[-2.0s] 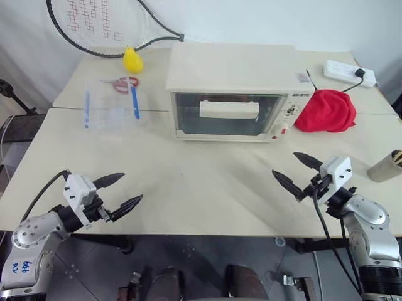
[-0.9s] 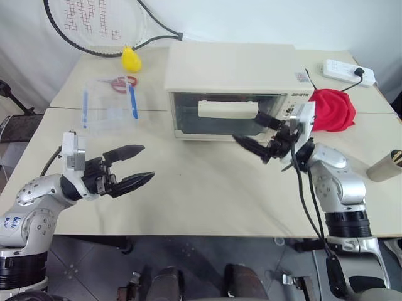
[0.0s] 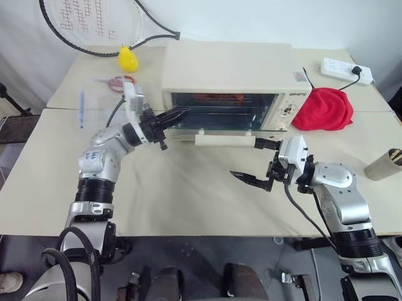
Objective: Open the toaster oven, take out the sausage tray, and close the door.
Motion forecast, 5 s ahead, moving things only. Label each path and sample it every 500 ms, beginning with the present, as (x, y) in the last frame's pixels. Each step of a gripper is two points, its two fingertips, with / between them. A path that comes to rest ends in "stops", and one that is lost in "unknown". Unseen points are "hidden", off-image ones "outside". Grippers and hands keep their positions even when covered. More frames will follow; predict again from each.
glass toaster oven door with white handle: (225, 135) (225, 160) (221, 163) (215, 164) (214, 164) (212, 163) (210, 162) (208, 161) (217, 161) (222, 161) (221, 161)
metal baking tray: (219, 97) (225, 97) (222, 97) (213, 97) (212, 97) (210, 100) (206, 104) (203, 108) (219, 124) (226, 137) (228, 143)
red sausage: hidden hidden hidden hidden hidden hidden hidden (193, 100) (207, 116) (212, 131) (212, 137)
red sausage: (212, 97) (219, 97) (216, 97) (207, 97) (205, 97) (204, 99) (201, 104) (198, 109) (212, 124) (217, 138) (219, 144)
split red sausage: (237, 97) (244, 97) (241, 97) (232, 97) (231, 97) (228, 99) (225, 103) (222, 107) (237, 122) (243, 135) (244, 140)
left gripper: (190, 108)/(188, 114) (195, 152)/(195, 154) (193, 158)/(194, 160) (153, 144)/(168, 161) (147, 135)/(165, 155) (153, 123)/(170, 143) (160, 110)/(175, 128) (166, 97)/(180, 114) (162, 103)/(173, 118) (164, 107)/(173, 121) (159, 132)/(162, 140)
right gripper: (246, 140)/(230, 171) (301, 177)/(283, 200) (273, 127)/(251, 155) (248, 103)/(233, 115) (220, 96)/(221, 104) (213, 102)/(215, 107) (209, 111)/(210, 117) (205, 121)/(206, 126) (218, 137)/(221, 144) (225, 150)/(228, 158) (227, 156)/(231, 165)

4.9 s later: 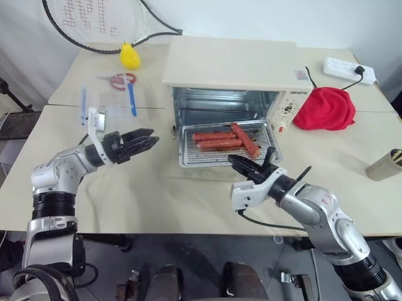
glass toaster oven door with white handle: (222, 161) (219, 161) (221, 161) (221, 161) (220, 162) (215, 162) (218, 162) (226, 123) (230, 118) (231, 115) (227, 115)
metal baking tray: (229, 143) (225, 145) (221, 144) (206, 147) (190, 151) (150, 178) (109, 183) (93, 167) (132, 171) (185, 167) (225, 177)
red sausage: (214, 136) (206, 139) (203, 137) (190, 141) (174, 146) (133, 174) (88, 191) (70, 180) (107, 176) (157, 164) (205, 159)
red sausage: (220, 144) (214, 146) (211, 145) (198, 149) (183, 153) (145, 180) (114, 187) (98, 174) (131, 179) (175, 174) (214, 181)
split red sausage: (246, 140) (240, 139) (237, 137) (223, 138) (206, 140) (168, 161) (125, 161) (101, 149) (143, 156) (197, 160) (238, 176)
left gripper: (155, 130)/(160, 138) (176, 140)/(170, 150) (181, 146)/(176, 152) (173, 151)/(170, 156) (163, 155)/(161, 160) (126, 186)/(125, 191) (95, 199)/(97, 203) (80, 185)/(82, 189) (112, 181)/(112, 186) (159, 169)/(156, 174) (202, 172)/(198, 176)
right gripper: (228, 156)/(231, 164) (224, 159)/(229, 168) (222, 158)/(227, 166) (229, 155)/(230, 168) (239, 152)/(236, 170) (269, 164)/(264, 174) (267, 177)/(266, 179) (256, 145)/(256, 147) (278, 155)/(274, 166) (316, 178)/(301, 208) (339, 196)/(316, 223)

